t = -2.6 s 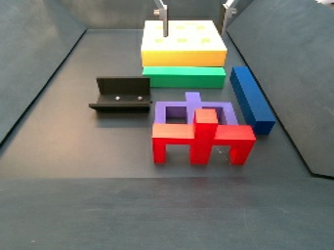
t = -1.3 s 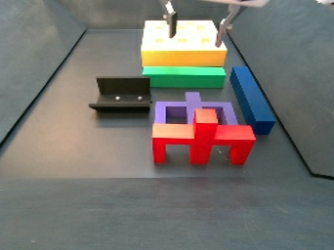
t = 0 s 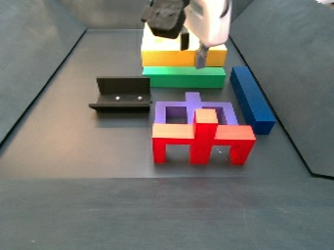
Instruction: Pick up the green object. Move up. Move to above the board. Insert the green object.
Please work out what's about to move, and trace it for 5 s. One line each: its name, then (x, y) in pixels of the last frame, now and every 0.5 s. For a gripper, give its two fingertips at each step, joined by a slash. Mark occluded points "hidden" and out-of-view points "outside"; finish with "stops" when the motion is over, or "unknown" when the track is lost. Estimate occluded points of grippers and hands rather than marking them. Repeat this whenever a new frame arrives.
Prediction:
green bar: (184, 77) (184, 77) (184, 77) (183, 77) (183, 76) (180, 74) (179, 72) (187, 44) (201, 1) hidden hidden
gripper: (184, 50)/(197, 67) (189, 54)/(192, 71) (194, 65)/(195, 82) (194, 71)/(195, 82) (193, 72)/(193, 80) (189, 69)/(190, 77) (190, 70)/(191, 78) (192, 52)/(193, 60) outside outside outside

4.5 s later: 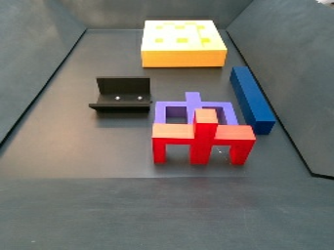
green bar: hidden hidden hidden hidden hidden hidden (190, 0) (197, 5) (197, 15) (195, 23) (196, 29)
gripper: outside outside outside outside outside outside outside outside (186, 7)/(198, 8) (186, 18)/(197, 19) (187, 22)/(198, 23)

